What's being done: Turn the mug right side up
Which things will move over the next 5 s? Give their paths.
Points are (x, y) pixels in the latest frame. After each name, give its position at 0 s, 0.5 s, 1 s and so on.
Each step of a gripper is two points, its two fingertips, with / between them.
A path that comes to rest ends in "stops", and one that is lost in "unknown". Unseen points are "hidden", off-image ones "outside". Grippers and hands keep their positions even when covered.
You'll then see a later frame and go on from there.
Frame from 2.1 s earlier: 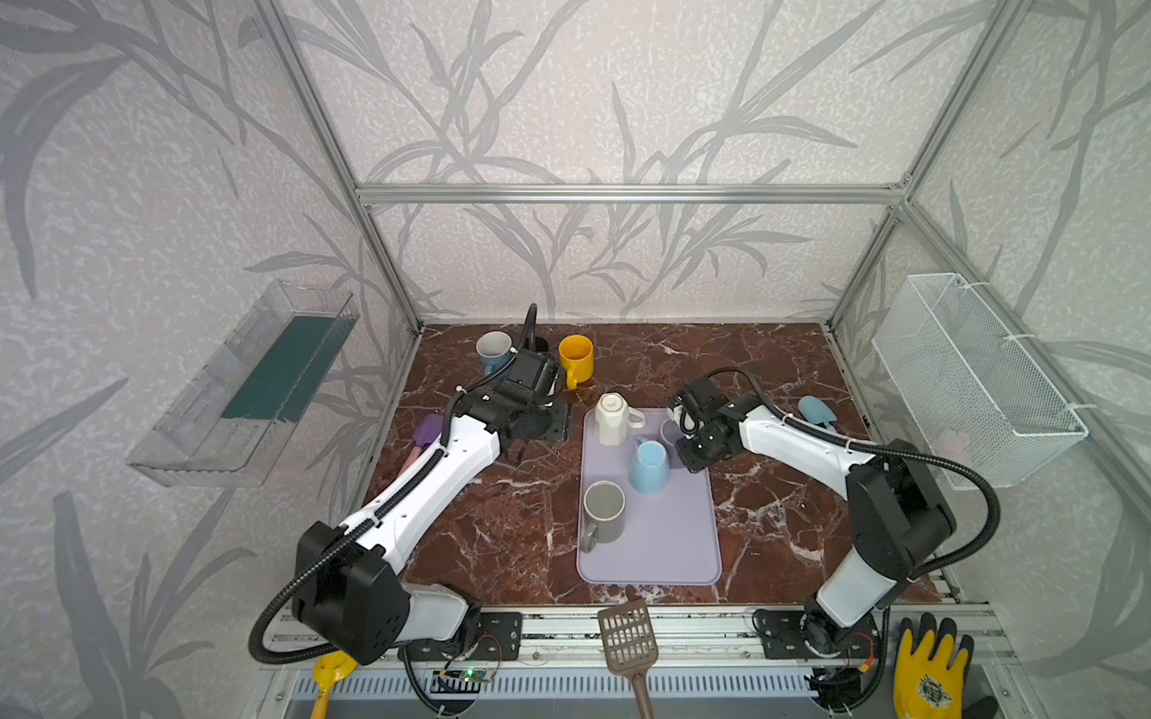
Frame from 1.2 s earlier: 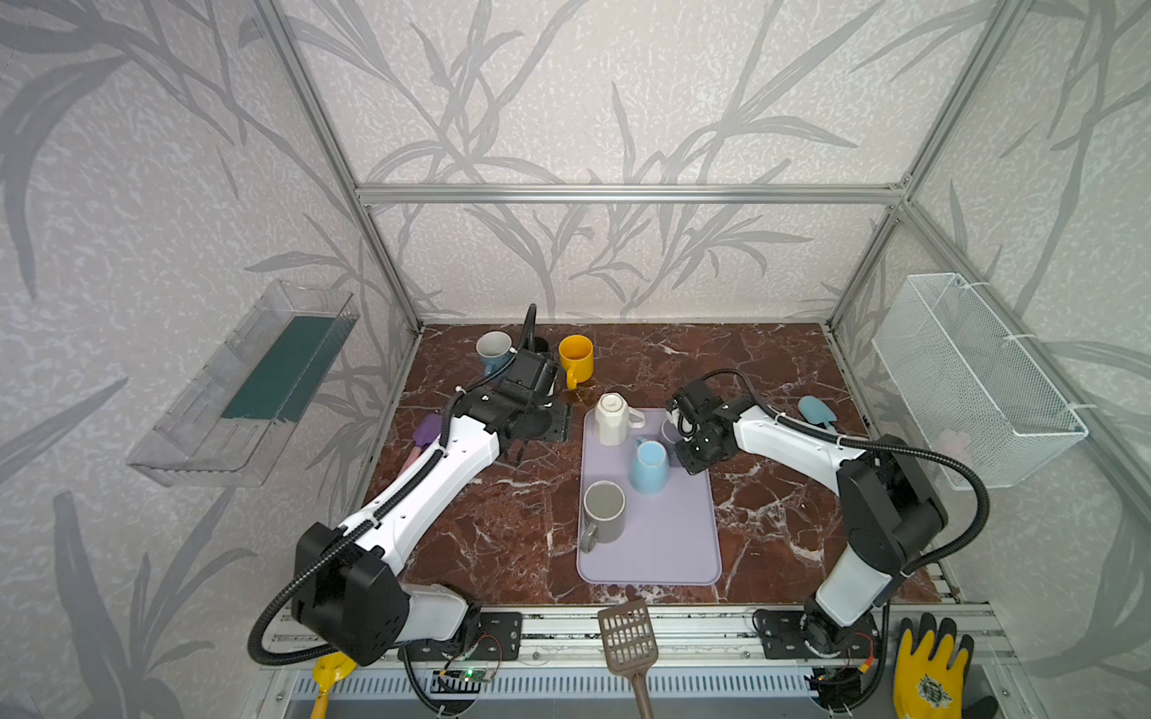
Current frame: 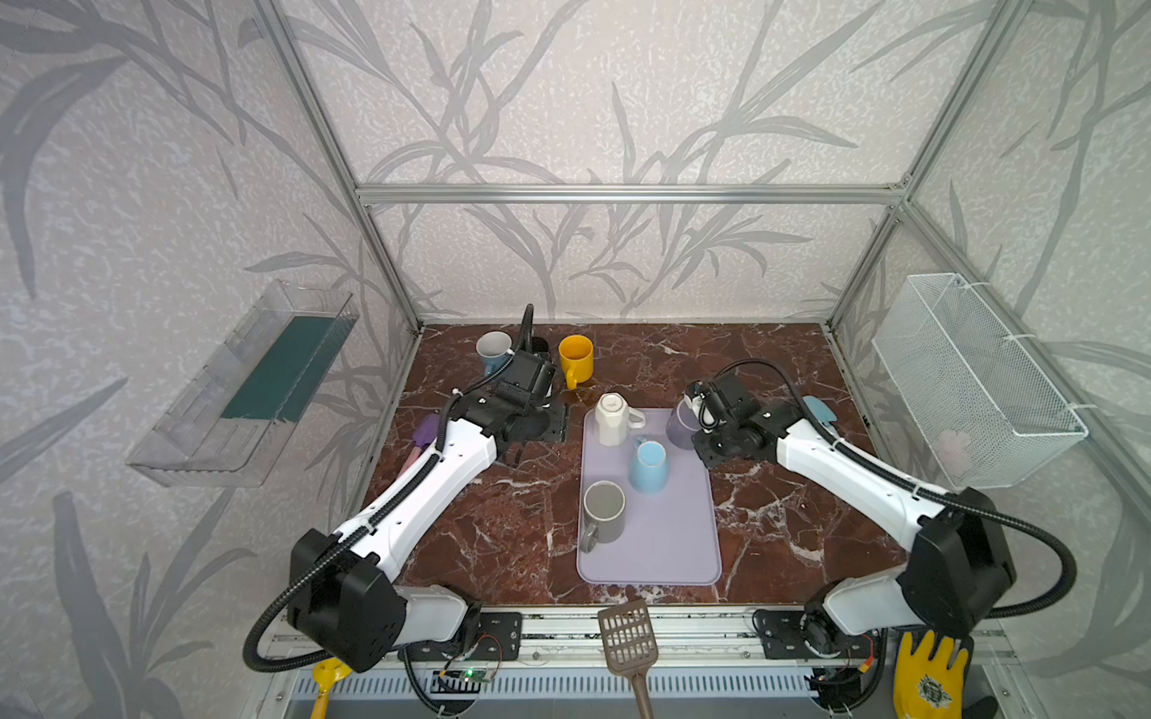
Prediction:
lavender mug: (683, 424) (682, 408) (662, 398) (647, 385) (635, 373) (629, 367) (625, 363) (622, 361) stops
robot's left gripper: (534, 420)/(565, 422) (534, 419)/(565, 421) (544, 419)/(575, 421) (573, 418)/(599, 420) (598, 409)/(617, 412) (607, 399)/(620, 402) (607, 390)/(615, 393) (609, 392)/(616, 395) stops
robot's right gripper: (703, 446)/(709, 443) (695, 435)/(701, 433) (670, 426)/(675, 424) (651, 413)/(655, 412) (638, 403)/(641, 403) (631, 399)/(632, 399) (628, 395)/(629, 394) (622, 396)/(622, 395) stops

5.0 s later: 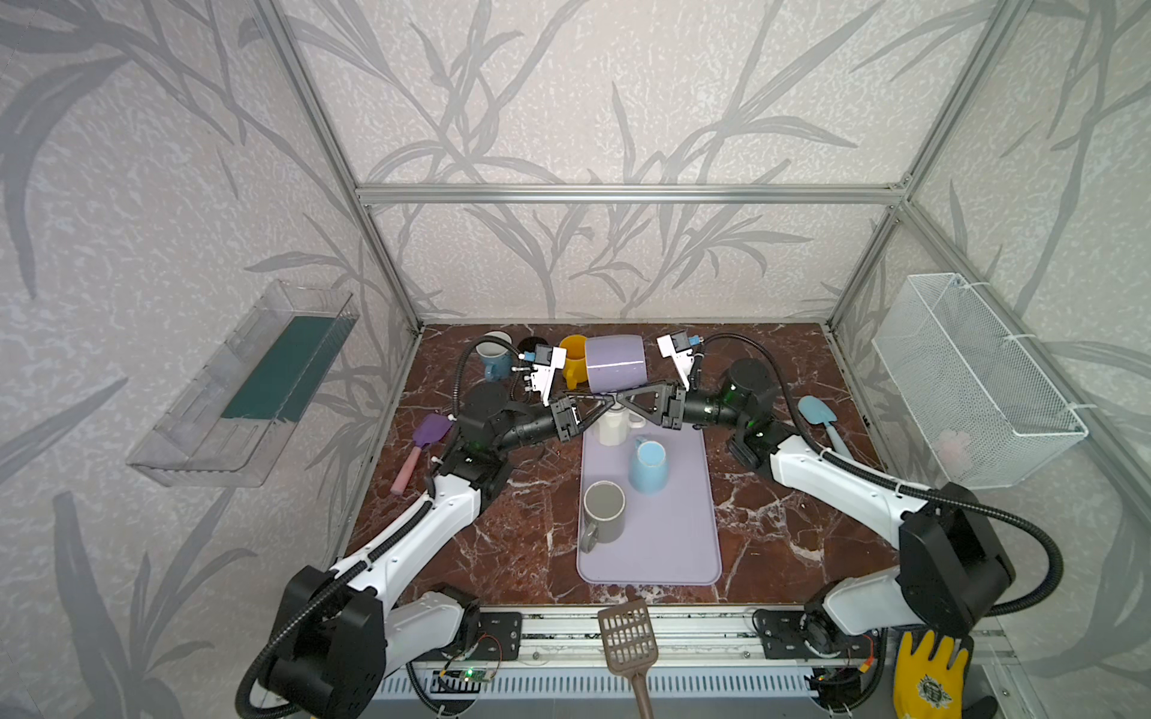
robot's left gripper: (610, 398)/(612, 399) (607, 405)/(609, 405) (602, 401)/(605, 401) (593, 387)/(597, 386) (591, 374)/(595, 373) (597, 359)/(601, 359) (606, 362)/(611, 362) (614, 369)/(618, 369) (615, 365)/(620, 366) (610, 370)/(614, 371) (608, 374)/(613, 375)
robot's right gripper: (617, 398)/(618, 396) (617, 406)/(620, 401) (629, 412)/(635, 406) (643, 417)/(652, 412) (649, 423)/(659, 418) (653, 428)/(663, 422) (654, 429)/(665, 423) stops

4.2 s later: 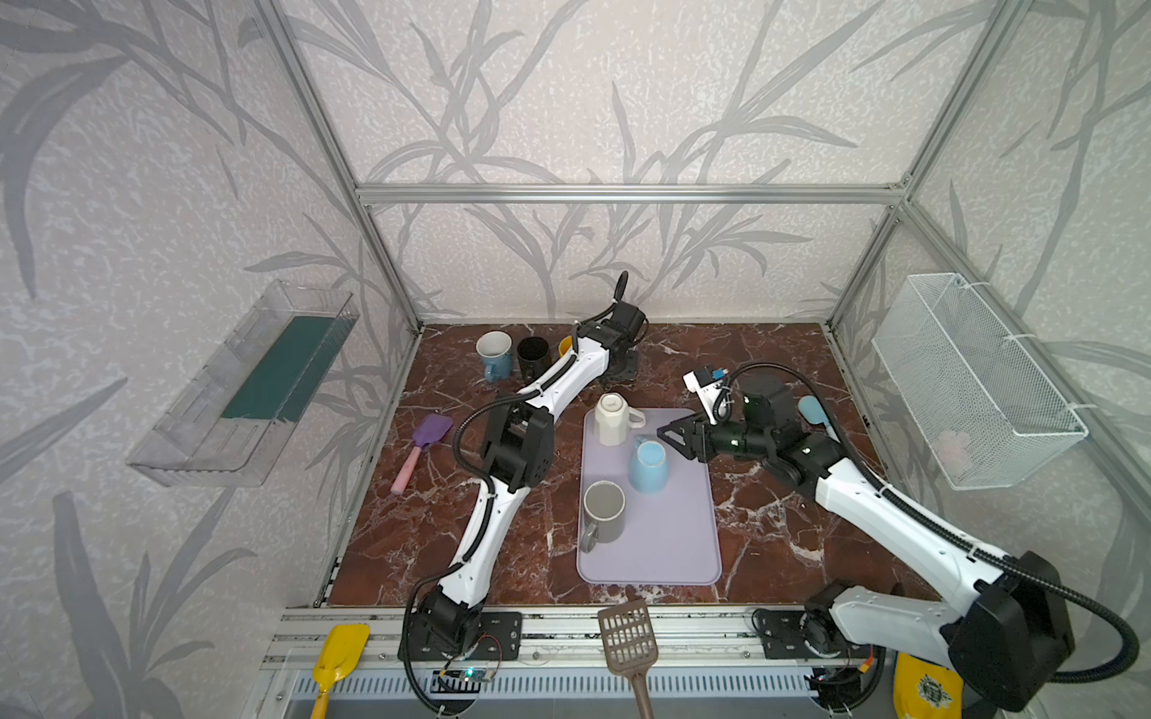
robot's left gripper: (615, 370)/(619, 371) (608, 367)/(613, 367) (608, 374)/(613, 375) (605, 370)/(618, 373) (602, 367)/(626, 372) (603, 354)/(628, 359) (592, 359)/(618, 365) (567, 393)/(594, 400) (558, 433)/(583, 440) (547, 482)/(571, 487) (566, 511)/(588, 518)

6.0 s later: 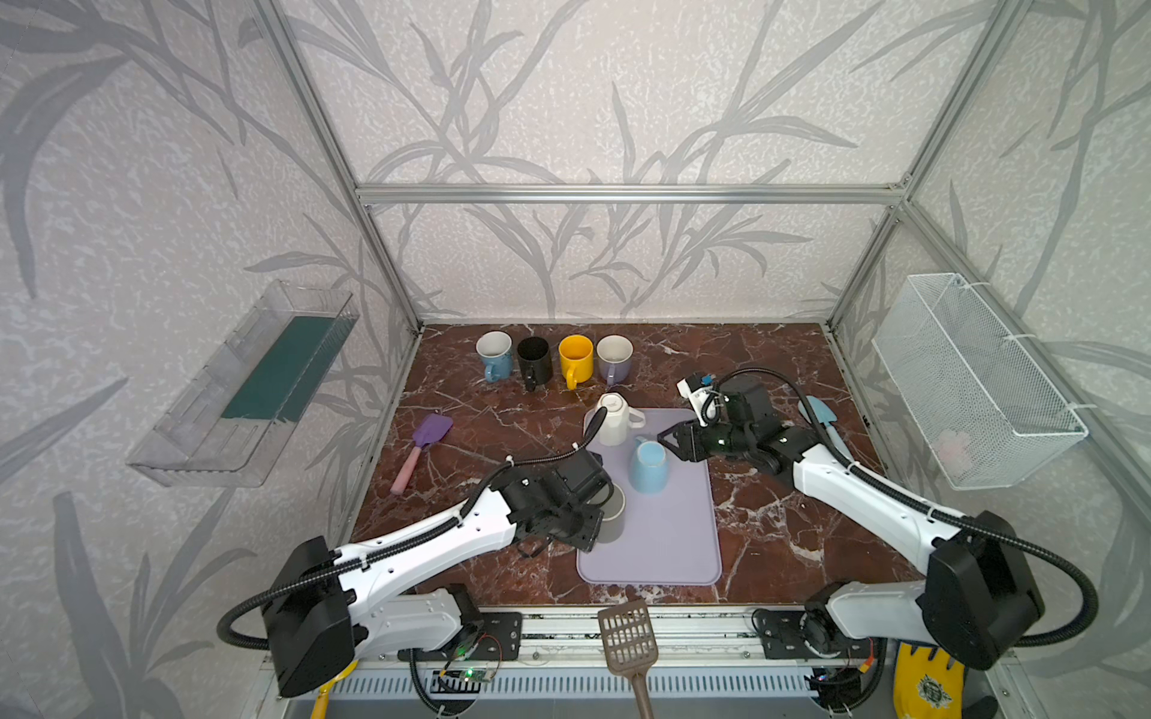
grey mug: (602, 512) (602, 512) (602, 510) (603, 496) (604, 479) (603, 455) (605, 415) (617, 372) (621, 366) (625, 364) (631, 360)
robot's left gripper: (574, 524)/(596, 533) (578, 535)/(596, 542) (588, 533)/(595, 537) (590, 531)/(595, 533) (589, 513)/(594, 515) (591, 481)/(596, 482) (593, 447)/(597, 448) (614, 399)/(617, 398) (620, 398)/(622, 398) (622, 392)/(625, 393) (628, 391)/(629, 391)
robot's right gripper: (658, 438)/(672, 434) (660, 439)/(674, 435) (662, 441)/(676, 437) (665, 442)/(679, 438) (667, 441)/(681, 437) (672, 436)/(686, 432) (675, 434)/(690, 430) (664, 422)/(675, 419) (654, 402)/(660, 401) (651, 398)/(654, 397) (649, 392)/(650, 392)

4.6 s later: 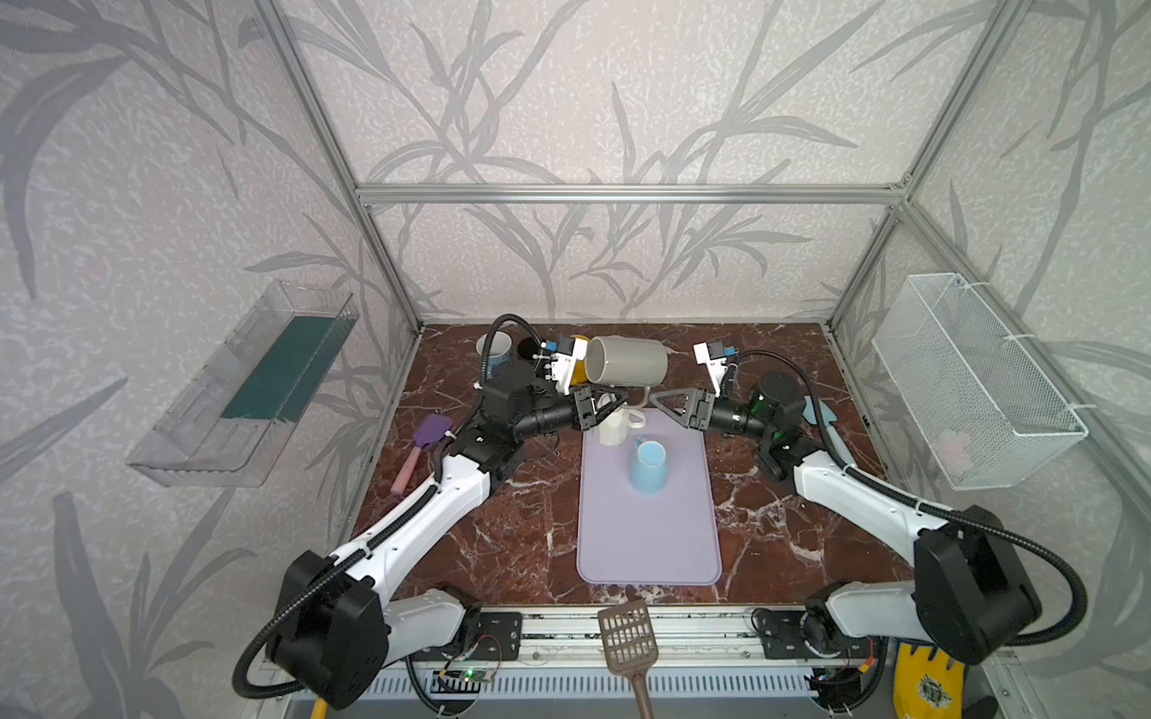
grey mug: (626, 363) (633, 359) (637, 358) (638, 357) (639, 356) (640, 358) (640, 365) (647, 382) (655, 395) (666, 388) (671, 377)
robot's left gripper: (623, 393)/(626, 393) (629, 390)/(631, 391) (632, 390)/(634, 390) (636, 388)/(637, 388) (637, 388)/(638, 389) (636, 387)/(639, 387) (626, 390)/(633, 390) (606, 393)/(618, 392) (595, 396)/(608, 394) (588, 399)/(602, 398) (583, 402)/(597, 401)
robot's right gripper: (650, 396)/(652, 396) (650, 391)/(650, 390) (651, 387)/(650, 387) (651, 384)/(650, 384) (651, 384)/(650, 384) (651, 386)/(650, 387) (654, 393)/(655, 393) (661, 407)/(663, 407) (665, 416)/(668, 416) (675, 407)/(679, 406) (676, 396)/(681, 395)

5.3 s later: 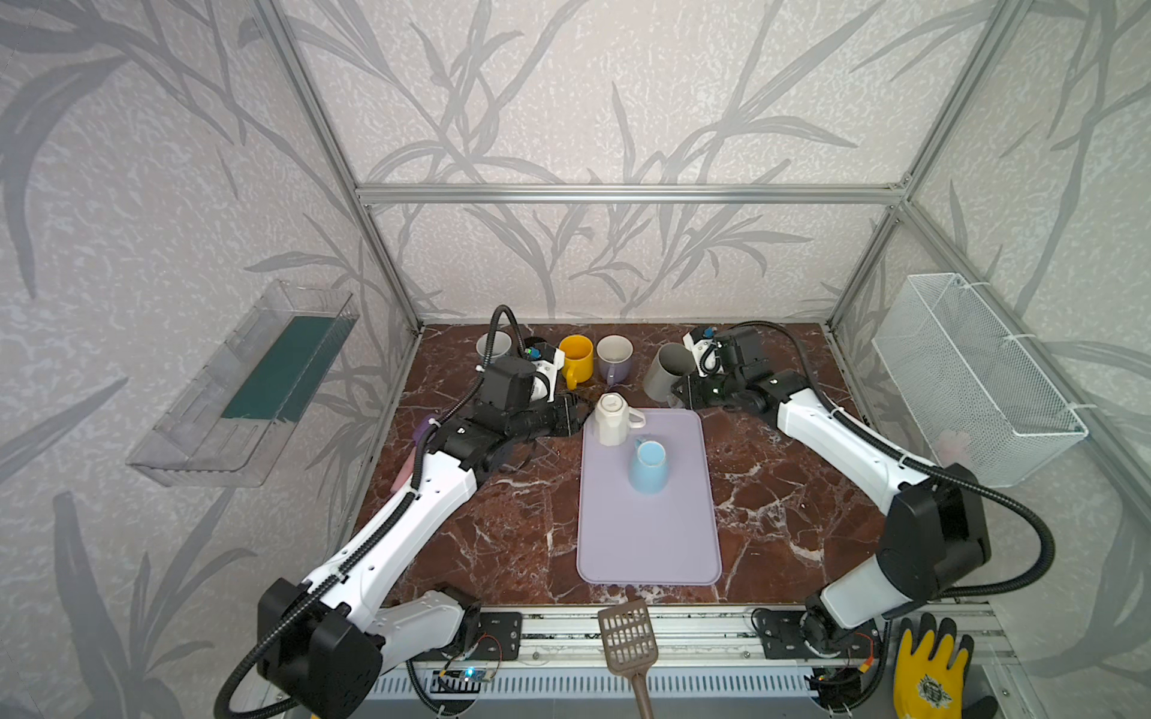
robot's left gripper: (577, 406)/(592, 406) (578, 408)/(593, 407) (578, 413)/(592, 412) (578, 417)/(592, 416) (577, 419)/(592, 419) (577, 419)/(591, 419) (576, 422)/(591, 422) (573, 425)/(588, 425) (567, 425)/(582, 425) (557, 425)/(572, 424) (534, 417)/(550, 416)
robot's right gripper: (673, 388)/(678, 388) (670, 375)/(675, 375) (663, 367)/(669, 367) (659, 365)/(664, 364) (658, 367)/(663, 367) (658, 367)/(662, 367) (657, 369)/(663, 368) (654, 366)/(660, 365) (652, 365)/(661, 365) (656, 362)/(666, 361) (671, 356)/(682, 356)

